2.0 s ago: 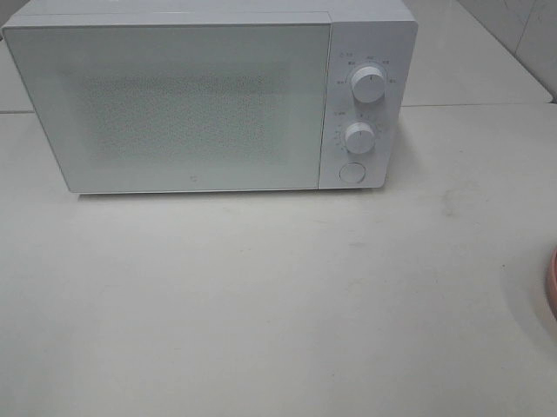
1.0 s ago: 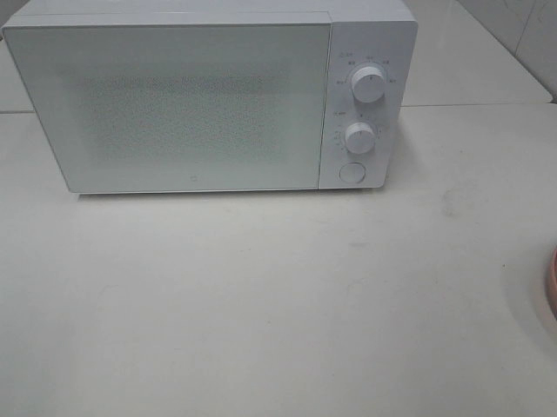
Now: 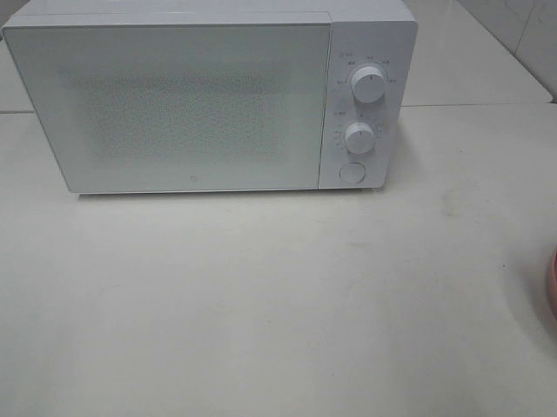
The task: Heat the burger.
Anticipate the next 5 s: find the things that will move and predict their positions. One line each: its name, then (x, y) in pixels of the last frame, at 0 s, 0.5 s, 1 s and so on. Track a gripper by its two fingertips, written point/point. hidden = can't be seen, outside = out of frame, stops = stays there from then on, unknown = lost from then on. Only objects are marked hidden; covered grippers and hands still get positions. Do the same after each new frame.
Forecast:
black robot gripper: outside (538, 102)/(547, 102) (505, 87)/(515, 87) (444, 133)/(453, 133) (413, 164)/(422, 164) (403, 183)/(411, 183) (406, 186)/(414, 190) (413, 181)/(417, 188) (412, 183)/(414, 190) (400, 185)/(402, 192) (381, 179)/(382, 185)

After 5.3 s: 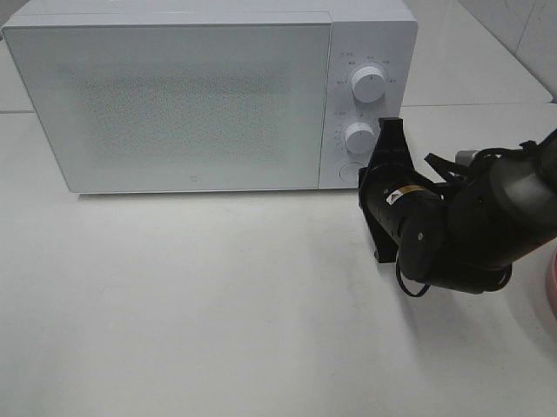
white microwave door: (179, 107) (179, 107) (179, 107) (179, 107) (179, 107) (164, 144) (132, 174) (119, 186) stops
black robot gripper: (370, 175)/(371, 181) (362, 172)/(363, 177) (357, 174)/(358, 179) (354, 172)/(355, 178) (351, 171)/(352, 176) (348, 170)/(349, 175) (351, 169)/(351, 174) (353, 168)/(355, 173) (355, 173)/(358, 178) (356, 179)/(360, 184) (373, 207)/(379, 209)

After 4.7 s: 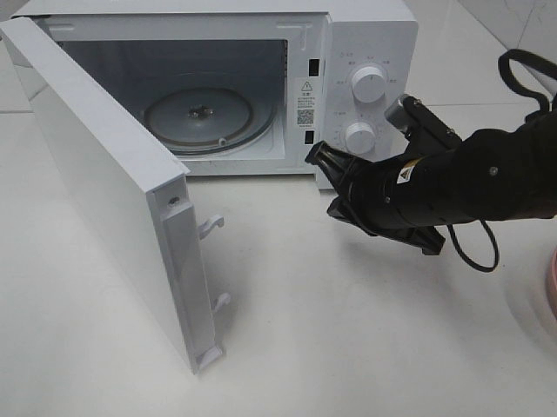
black robot gripper: (356, 181)/(360, 185) (384, 224)/(391, 225) (470, 260)/(480, 257) (499, 280)/(540, 266) (540, 266)/(555, 248) outside outside (541, 318)/(555, 294) (536, 318)/(555, 295) (544, 310)/(555, 295) (553, 301)/(555, 294)

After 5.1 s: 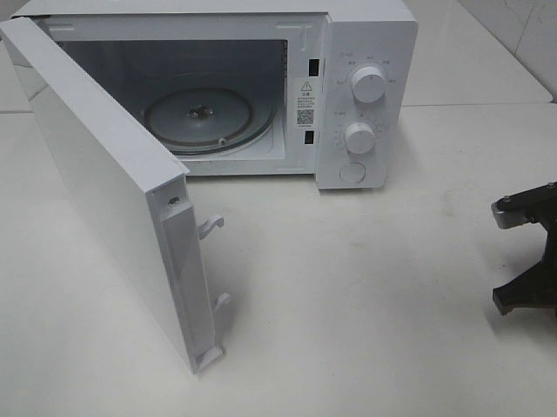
pink plate: hidden hidden hidden (554, 236) (527, 226) (480, 216) (434, 214) (390, 213) (366, 211) (341, 209) (332, 226)
burger: hidden hidden hidden hidden (525, 181) (477, 174) (414, 175) (356, 180) (328, 181) (300, 182) (292, 198)
black robot gripper: (554, 300)/(555, 294) (554, 287)/(555, 280) (548, 278)/(552, 272) (536, 273)/(544, 267) (516, 268)/(522, 261) (484, 264)/(487, 255) (453, 257)/(455, 245) (418, 254)/(418, 241) (404, 249)/(401, 236) (389, 244)/(385, 232) (392, 252)/(386, 241)

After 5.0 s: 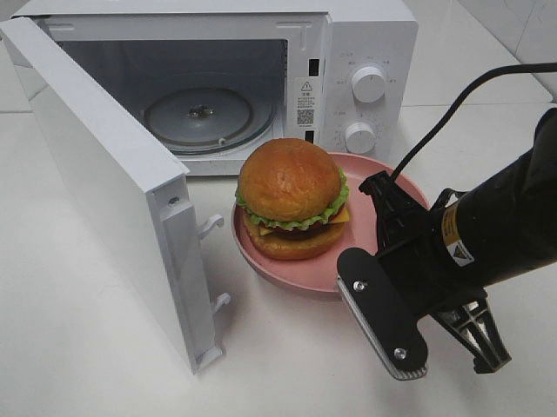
pink plate: (332, 226) (324, 198) (310, 179) (293, 176) (268, 165) (243, 154) (222, 142) (208, 126) (200, 115) (196, 107) (194, 106)
burger: (292, 198) (286, 170) (274, 151) (258, 147) (231, 138) (204, 129) (185, 117) (176, 100) (171, 90) (170, 84) (168, 84)
black robot gripper: (392, 252)/(386, 241) (388, 217)/(383, 206) (376, 197)/(371, 186) (356, 193)/(351, 182) (324, 180)/(319, 170) (292, 167)/(288, 158) (265, 153)/(261, 144) (246, 138)/(242, 129) (231, 128)/(228, 119) (221, 122)/(219, 113) (217, 122)/(215, 111)

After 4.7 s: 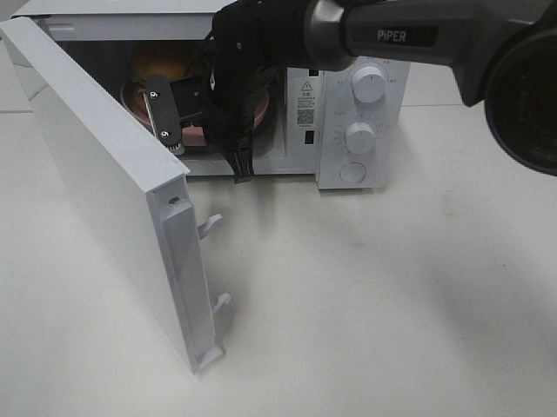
black robot gripper: (218, 121)/(216, 112) (216, 123)/(214, 111) (215, 128)/(212, 106) (222, 139)/(218, 100) (244, 147)/(240, 102) (276, 151)/(274, 105) (312, 160)/(317, 109) (364, 195)/(379, 140) (445, 232)/(473, 184) outside outside

